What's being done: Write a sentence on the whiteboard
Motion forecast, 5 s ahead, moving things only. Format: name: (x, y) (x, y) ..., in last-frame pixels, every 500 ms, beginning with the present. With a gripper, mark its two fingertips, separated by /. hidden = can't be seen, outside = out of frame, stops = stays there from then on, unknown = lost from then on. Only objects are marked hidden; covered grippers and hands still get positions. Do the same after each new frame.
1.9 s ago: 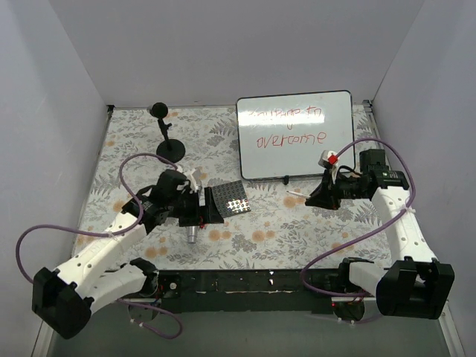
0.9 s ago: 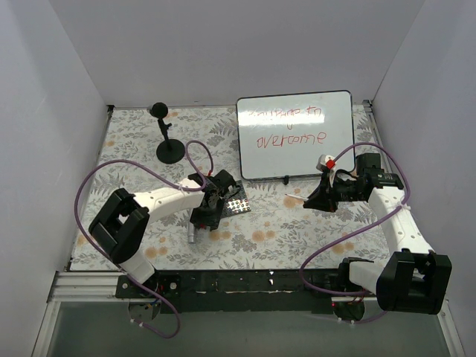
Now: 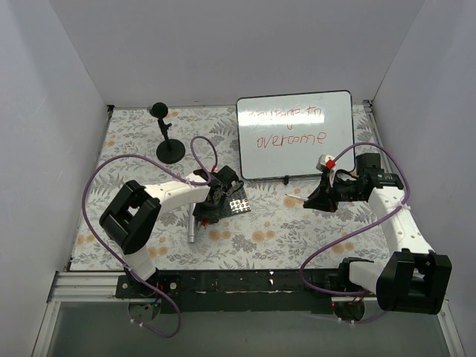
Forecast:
red marker cap: (205, 221) (213, 224) (221, 227) (230, 230) (241, 237) (251, 243) (253, 245) (254, 246) (255, 246) (256, 246) (261, 244)
white marker pen: (304, 199) (301, 204) (297, 208) (293, 213) (288, 221) (283, 228) (280, 231) (277, 234) stops
robot's left gripper: (200, 219)/(209, 222) (204, 221)/(206, 222) (208, 228)/(211, 229) (232, 230)/(233, 232) (245, 242)/(246, 244) (252, 245)/(252, 246) (253, 246)/(254, 247) (255, 246)/(255, 247) (255, 246)/(256, 247) (257, 246)/(257, 247) (262, 245)/(262, 246)
robot's right gripper: (303, 203)/(304, 202) (303, 203)/(304, 202) (303, 207)/(303, 206) (294, 217)/(294, 216) (292, 224)/(292, 222) (282, 228)/(282, 226) (279, 232)/(279, 230) (278, 233)/(278, 232) (277, 235)/(277, 233) stops

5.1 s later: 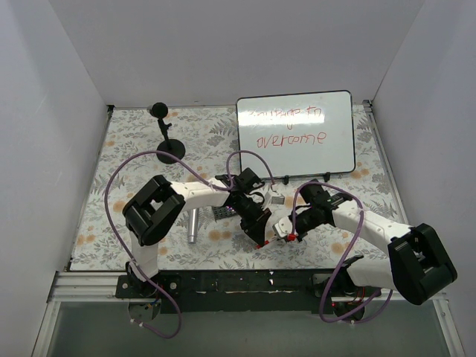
red marker cap: (263, 244) (264, 243) (264, 242) (263, 241) (263, 240) (263, 240) (264, 240) (265, 242) (270, 242) stops
white marker pen: (277, 237) (278, 236) (278, 236) (279, 235) (279, 234) (279, 234) (280, 234) (281, 236) (286, 236) stops
robot's left gripper: (263, 244)/(264, 245) (265, 242)/(265, 243) (263, 231)/(265, 235) (245, 203)/(256, 219) (247, 227)/(253, 246) (255, 240)/(260, 254) (261, 244)/(263, 249) (265, 246)/(266, 248) (271, 246)/(272, 247) (272, 245)/(273, 247) (274, 243)/(275, 244)

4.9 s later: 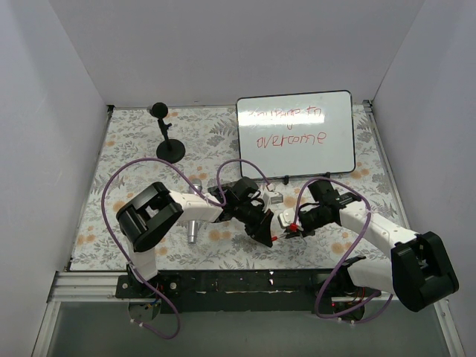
red marker cap: (271, 239) (271, 233) (269, 231) (269, 231) (270, 232) (272, 233) (275, 230) (280, 225) (283, 225) (284, 228) (286, 231)
white marker pen: (288, 235) (287, 229) (286, 228) (286, 228) (287, 228) (288, 228) (292, 226) (297, 223) (301, 225) (302, 229) (303, 234)
robot's left gripper: (274, 243)/(274, 245) (272, 235)/(274, 238) (268, 203)/(276, 226) (260, 220)/(269, 236) (267, 230)/(271, 241) (271, 236)/(272, 238) (276, 235)/(278, 239) (257, 202)/(268, 223) (216, 201)/(235, 218) (219, 199)/(238, 216) (200, 189)/(222, 198)
robot's right gripper: (283, 236)/(282, 234) (284, 230)/(283, 229) (283, 227)/(283, 226) (282, 229)/(282, 228) (282, 230)/(281, 229) (283, 231)/(282, 230) (287, 231)/(286, 229) (293, 224)/(293, 222) (301, 226)/(301, 224) (307, 217)/(310, 205) (318, 191)/(326, 177)

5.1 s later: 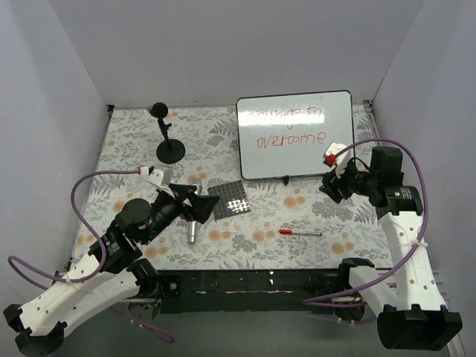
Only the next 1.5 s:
robot's left gripper: (197, 186)/(219, 195) (183, 173)/(209, 179) (176, 173)/(204, 178) (177, 174)/(205, 178)
robot's right gripper: (320, 187)/(329, 173) (331, 161)/(354, 149) (336, 153)/(361, 145) (338, 151)/(363, 145)

